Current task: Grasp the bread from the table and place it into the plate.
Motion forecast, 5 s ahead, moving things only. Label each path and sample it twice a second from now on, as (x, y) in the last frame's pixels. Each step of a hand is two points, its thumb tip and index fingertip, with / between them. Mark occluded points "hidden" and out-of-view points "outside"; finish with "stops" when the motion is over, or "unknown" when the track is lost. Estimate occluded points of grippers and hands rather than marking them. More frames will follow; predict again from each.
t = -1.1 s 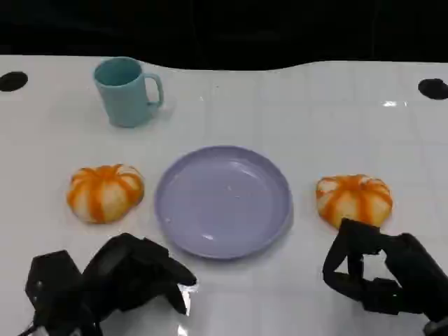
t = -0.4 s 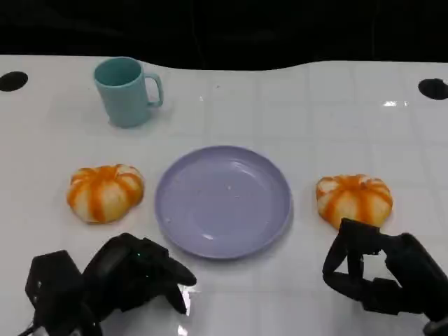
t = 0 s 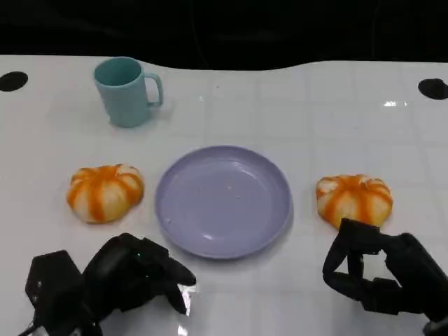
orange striped bread roll: (354, 203) (354, 203) (354, 203) (354, 203) (354, 203) (354, 203) (354, 203) (356, 201) (365, 197) (364, 183) (333, 162)
right robot hand: (326, 276)/(326, 272) (326, 274)/(326, 270) (326, 273)/(326, 269) (339, 257)/(327, 224) (359, 239)/(340, 147) (361, 249)/(333, 170) (345, 233)/(323, 163) (339, 227)/(326, 171) (342, 212)/(335, 188) (342, 197)/(341, 191) (319, 185)/(317, 179)

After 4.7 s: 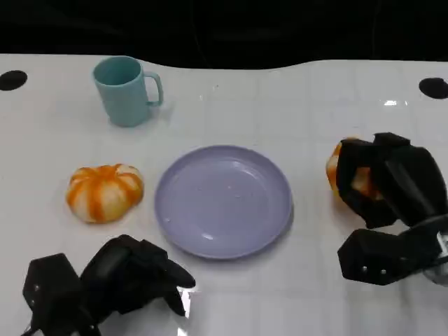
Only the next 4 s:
orange striped bread roll: (360, 175) (315, 153) (255, 159) (232, 169) (210, 179) (199, 188) stops
right robot hand: (342, 193)/(341, 188) (305, 179)/(300, 172) (249, 182)/(243, 176) (236, 194)/(220, 168) (224, 207)/(196, 160) (237, 227)/(203, 162) (278, 239)/(246, 171) (314, 278)/(302, 262) (322, 291)/(319, 283)

